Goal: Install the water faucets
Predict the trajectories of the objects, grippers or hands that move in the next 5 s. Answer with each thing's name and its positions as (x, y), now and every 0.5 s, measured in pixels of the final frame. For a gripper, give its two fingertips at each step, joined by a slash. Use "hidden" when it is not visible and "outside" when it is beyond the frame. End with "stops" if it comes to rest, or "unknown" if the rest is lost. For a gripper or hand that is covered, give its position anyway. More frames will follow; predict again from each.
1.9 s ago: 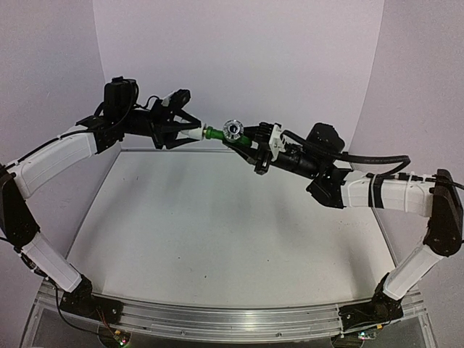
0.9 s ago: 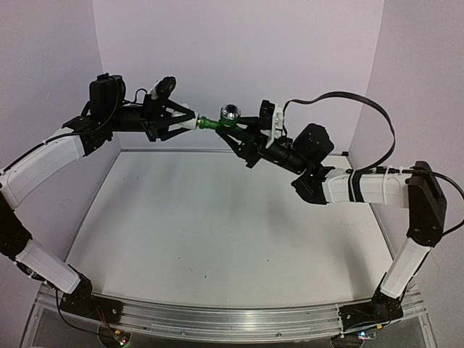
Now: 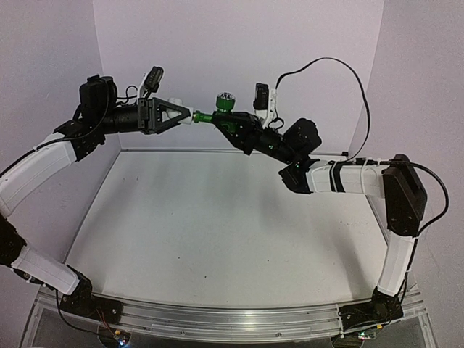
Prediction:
green faucet: (220, 114) (217, 119) (210, 138) (210, 168) (208, 184) (201, 157) (203, 160) (206, 174) (207, 178) stops
white elbow pipe fitting: (178, 112) (180, 118) (180, 140) (184, 168) (186, 178) (177, 153) (175, 152) (177, 163) stops
left gripper: (191, 112)/(183, 122) (187, 118)/(191, 127) (186, 140)/(191, 150) (189, 167)/(193, 179) (190, 177)/(195, 188) (185, 151)/(188, 155) (186, 146)/(181, 158) (188, 157)/(183, 171) stops
right gripper: (212, 120)/(216, 112) (212, 125)/(212, 118) (207, 148)/(208, 138) (205, 176)/(206, 165) (212, 205)/(214, 179) (230, 208)/(232, 182) (226, 187)/(239, 164) (222, 191)/(230, 161) (214, 192)/(218, 163) (210, 195)/(210, 169) (206, 194)/(206, 171)

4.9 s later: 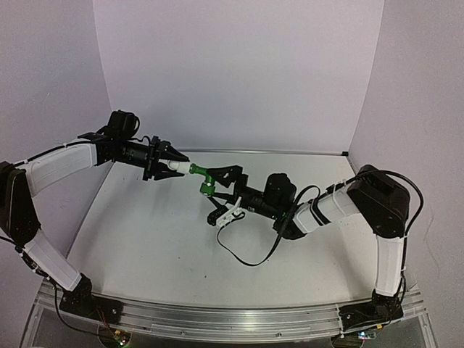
green faucet: (207, 179) (209, 177) (207, 179) (213, 185) (218, 201) (215, 190) (211, 183) (208, 184) (208, 184) (206, 182) (211, 176)
white elbow pipe fitting: (179, 166) (178, 165) (177, 168) (181, 178) (185, 186) (184, 175) (181, 170) (179, 171) (179, 171) (178, 170) (179, 164)
left gripper: (190, 159)/(185, 175) (189, 157)/(185, 173) (188, 162)/(183, 176) (188, 176)/(189, 187) (189, 186)/(194, 198) (193, 175)/(190, 185) (192, 167)/(186, 179) (190, 166)/(186, 180) (189, 165)/(186, 179) (189, 164)/(185, 179) (190, 165)/(184, 175)
right gripper: (207, 195)/(206, 171) (203, 191)/(204, 172) (201, 189)/(203, 171) (210, 181)/(208, 173) (215, 188)/(213, 174) (228, 184)/(235, 165) (232, 204)/(236, 174) (222, 207)/(217, 182) (214, 196)/(207, 175) (209, 190)/(205, 174) (209, 185)/(214, 171)

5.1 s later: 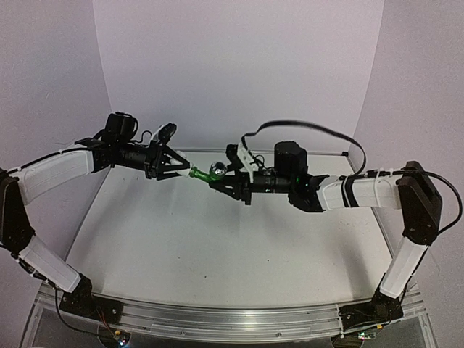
green faucet: (212, 175) (216, 178) (214, 171) (214, 171) (217, 182) (215, 187) (212, 187) (210, 188) (213, 184) (214, 181) (214, 181)
white elbow pipe fitting: (180, 163) (183, 171) (185, 162) (187, 161) (187, 170) (185, 174) (182, 174) (182, 174) (184, 172) stops
left gripper: (191, 165)/(184, 175) (188, 173)/(193, 181) (193, 161)/(192, 171) (197, 155)/(193, 169) (198, 163)/(194, 179) (196, 167)/(192, 183) (193, 167)/(190, 183) (193, 169)/(189, 183) (194, 172)/(189, 182) (195, 170)/(190, 180) (195, 168)/(191, 181)
right gripper: (209, 184)/(216, 170) (220, 185)/(215, 178) (221, 196)/(226, 174) (219, 210)/(224, 178) (219, 210)/(214, 186) (218, 203)/(209, 183) (213, 200)/(205, 187) (210, 199)/(207, 186) (221, 185)/(220, 174) (232, 178)/(231, 171) (224, 191)/(228, 172)

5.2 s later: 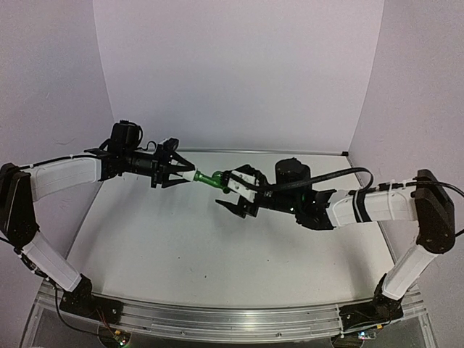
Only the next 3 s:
green faucet: (214, 181) (212, 177) (210, 174) (214, 173) (222, 176) (219, 179) (215, 182)
white elbow pipe fitting: (184, 171) (182, 169) (184, 168) (191, 167) (205, 170) (201, 181) (194, 191)
left gripper: (195, 167)/(191, 181) (193, 165)/(190, 178) (193, 164)/(189, 176) (200, 165)/(195, 174) (212, 168)/(207, 175) (198, 169)/(187, 177) (159, 133)/(146, 143)
right gripper: (215, 201)/(224, 173) (211, 183)/(216, 171) (218, 179)/(220, 172) (236, 180)/(238, 176) (266, 183)/(265, 178) (278, 184)/(276, 179) (300, 170)/(298, 164)

